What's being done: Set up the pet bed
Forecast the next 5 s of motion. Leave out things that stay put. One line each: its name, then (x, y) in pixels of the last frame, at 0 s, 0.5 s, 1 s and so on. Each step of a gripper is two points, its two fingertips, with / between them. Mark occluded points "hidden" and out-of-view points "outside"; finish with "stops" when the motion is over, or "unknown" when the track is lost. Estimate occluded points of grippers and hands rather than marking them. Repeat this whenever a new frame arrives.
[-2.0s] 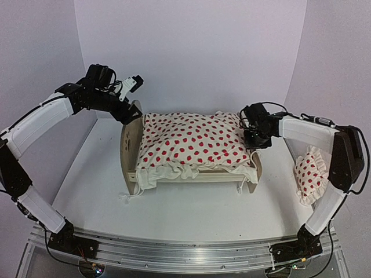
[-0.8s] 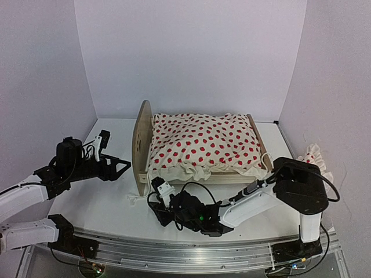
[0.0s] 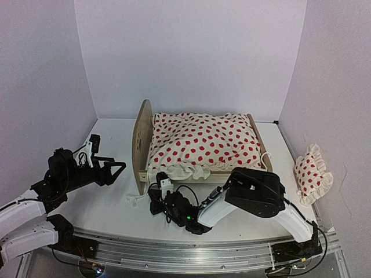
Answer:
wooden pet bed frame: (201, 149) (201, 149) (201, 149) (201, 149) (200, 149) (199, 148) (197, 147) (196, 145) stops
robot's left gripper: (113, 160)/(124, 165) (117, 163)/(125, 167) (129, 175)/(135, 178) (131, 176)/(135, 179) (149, 185)/(154, 193) (146, 181)/(154, 189) (144, 182)/(155, 189) (150, 175)/(161, 179) (156, 173)/(156, 173) (154, 156)/(154, 156) (145, 146)/(145, 146)
robot's right gripper: (150, 190)/(151, 190) (142, 186)/(143, 186) (148, 171)/(148, 171) (150, 164)/(150, 164) (158, 155)/(158, 155) (159, 154)/(160, 154) (158, 145)/(159, 144) (157, 145)/(157, 145) (157, 143)/(158, 143) (160, 148)/(161, 148) (161, 151)/(161, 151)

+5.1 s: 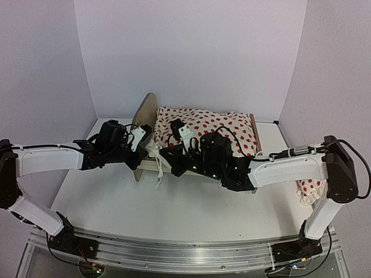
robot's left gripper: (146, 154)/(147, 154) (142, 160)/(147, 167) (147, 166)/(153, 174) (153, 157)/(153, 157) (145, 147)/(145, 147) (148, 134)/(148, 134) (151, 133)/(151, 133) (144, 138)/(145, 138) (139, 133)/(140, 133) (135, 134)/(144, 144) (136, 137)/(145, 142)
robot's right gripper: (161, 152)/(161, 151) (156, 148)/(157, 147) (152, 150)/(152, 150) (151, 149)/(152, 149) (151, 149)/(153, 148) (160, 159)/(165, 157) (163, 160)/(168, 157) stops

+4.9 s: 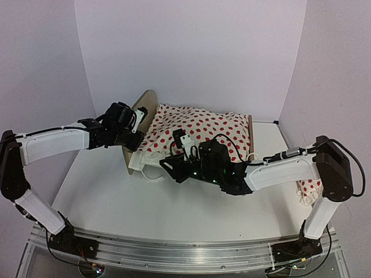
robot's left gripper: (134, 135)/(143, 140) (144, 142)/(149, 149) (145, 141)/(147, 144) (141, 142)/(145, 147) (145, 144)/(148, 148) (143, 148)/(144, 149) (139, 143)/(139, 143) (137, 130)/(137, 130) (131, 139)/(131, 139) (130, 135)/(139, 144) (130, 123)/(140, 136)
robot's right gripper: (161, 162)/(166, 160) (171, 163)/(177, 161) (172, 159)/(179, 157) (172, 159)/(179, 157) (172, 159)/(179, 157) (172, 159)/(179, 157) (173, 159)/(180, 156) (174, 159)/(181, 157) (173, 160)/(180, 157) (183, 151)/(192, 149) (194, 151)/(204, 148)

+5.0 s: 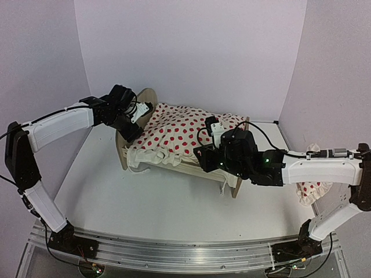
wooden pet bed frame: (183, 143) (183, 143) (183, 143) (183, 143) (195, 138) (198, 137) (200, 135) (200, 135) (198, 136) stops
strawberry-print mattress with ties: (192, 139) (192, 139) (192, 138) (194, 137) (201, 130) (202, 128) (203, 127) (203, 126) (201, 127) stops
robot's left gripper: (130, 123)/(140, 136) (148, 152)/(149, 170) (153, 149)/(151, 167) (149, 160)/(148, 163) (166, 160)/(166, 163) (175, 158)/(176, 160) (175, 158)/(176, 160) (175, 157)/(175, 159) (171, 158)/(171, 161) (169, 156)/(170, 164) (158, 137)/(164, 148)
robot's right gripper: (194, 151)/(204, 148) (203, 153)/(214, 150) (202, 157)/(213, 155) (196, 161)/(206, 158) (155, 192)/(161, 184) (154, 178)/(165, 174) (155, 175)/(167, 172) (152, 168)/(156, 167) (162, 175)/(163, 175) (159, 185)/(159, 185) (152, 189)/(153, 189)

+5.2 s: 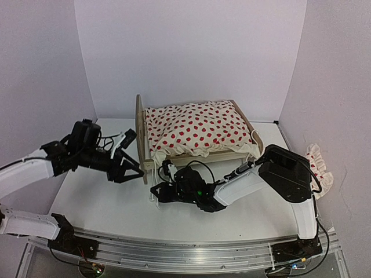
wooden pet bed frame: (198, 138) (198, 138) (198, 138) (198, 138) (198, 138) (198, 138) (197, 137) (195, 136) (194, 135) (192, 135) (191, 134)
robot's left gripper: (139, 166)/(144, 174) (143, 196)/(152, 203) (151, 191)/(156, 196) (156, 196)/(156, 196) (154, 193)/(154, 193) (157, 190)/(157, 190) (157, 189)/(157, 189) (155, 186)/(155, 186) (154, 185)/(154, 185) (154, 184)/(154, 184) (144, 185)/(148, 183)
robot's right gripper: (152, 191)/(152, 191) (152, 187)/(152, 187) (152, 188)/(153, 188) (156, 191)/(160, 192) (162, 197)/(166, 198) (154, 201)/(163, 197) (156, 196)/(160, 194) (164, 197)/(167, 196) (152, 195)/(159, 189) (152, 191)/(154, 189) (158, 190)/(158, 190)

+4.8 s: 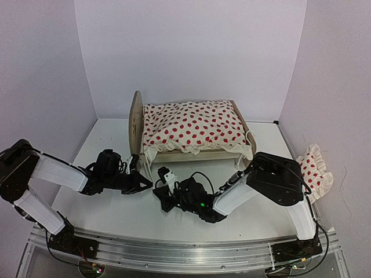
robot's left gripper: (150, 185)/(151, 184) (137, 172)/(143, 171) (143, 164)/(150, 165) (141, 169)/(148, 170) (142, 163)/(147, 163) (142, 163)/(147, 163) (145, 165)/(145, 165) (141, 169)/(141, 169) (139, 171)/(139, 171) (133, 172)/(140, 176) (125, 164)/(128, 167)
robot's right gripper: (155, 190)/(155, 190) (153, 184)/(153, 184) (147, 186)/(148, 186) (148, 189)/(148, 189) (145, 188)/(145, 188) (145, 189)/(145, 189) (149, 190)/(149, 190) (149, 163)/(149, 163) (143, 172)/(143, 172) (139, 172)/(139, 172) (137, 171)/(138, 171)

